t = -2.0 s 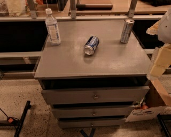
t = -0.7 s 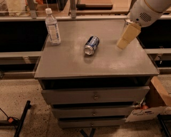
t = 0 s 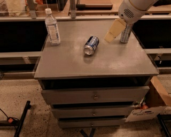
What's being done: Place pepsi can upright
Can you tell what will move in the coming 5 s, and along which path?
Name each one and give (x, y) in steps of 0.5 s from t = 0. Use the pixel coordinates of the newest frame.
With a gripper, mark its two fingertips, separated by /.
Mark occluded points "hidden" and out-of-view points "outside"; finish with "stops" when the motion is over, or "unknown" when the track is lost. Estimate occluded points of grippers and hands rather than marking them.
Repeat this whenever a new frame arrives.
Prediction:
robot gripper with tan fingers: (106, 43)/(121, 14) (104, 43)/(121, 15) (95, 45)/(115, 21) (83, 47)/(109, 29) (75, 46)/(104, 32) (70, 45)/(102, 34) (70, 43)/(102, 36) (70, 43)/(102, 36) (71, 44)/(103, 37) (73, 45)/(104, 39) (76, 45)/(106, 41)

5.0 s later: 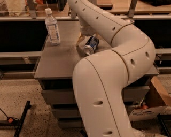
blue pepsi can: (91, 45) (91, 45) (91, 45) (91, 45) (92, 45) (92, 45) (91, 44) (92, 43) (99, 39) (109, 39) (107, 41)
robot gripper with tan fingers: (76, 45)/(106, 41) (76, 45)/(106, 41) (77, 43)/(107, 41) (78, 42)/(107, 41) (82, 43)/(104, 43) (85, 44)/(101, 44) (86, 43)/(99, 44) (87, 43)/(100, 43) (93, 37)/(107, 38) (101, 35)/(116, 35) (99, 37)/(114, 36)

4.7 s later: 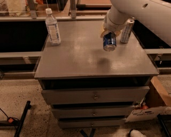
blue pepsi can: (109, 41) (106, 42) (107, 39) (106, 39) (107, 38) (108, 37) (109, 36) (109, 37) (109, 38) (109, 37) (108, 37)
robot gripper with tan fingers: (101, 37)/(117, 36) (98, 37)/(113, 36) (99, 34)/(112, 33) (98, 34)/(112, 33) (99, 33)/(111, 31) (101, 32)/(110, 30) (101, 31)/(110, 28) (101, 33)/(109, 28) (102, 34)/(108, 28) (101, 34)/(107, 27) (101, 35)/(106, 26)

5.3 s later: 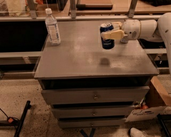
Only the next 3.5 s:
blue pepsi can: (107, 36) (108, 38) (109, 40) (109, 43) (109, 45) (110, 45) stops
robot gripper with tan fingers: (101, 36)/(105, 26) (102, 39)/(106, 28) (103, 42)/(107, 31) (104, 44)/(107, 33) (103, 45)/(107, 35) (104, 47)/(108, 34) (105, 49)/(110, 33) (110, 49)/(117, 25)

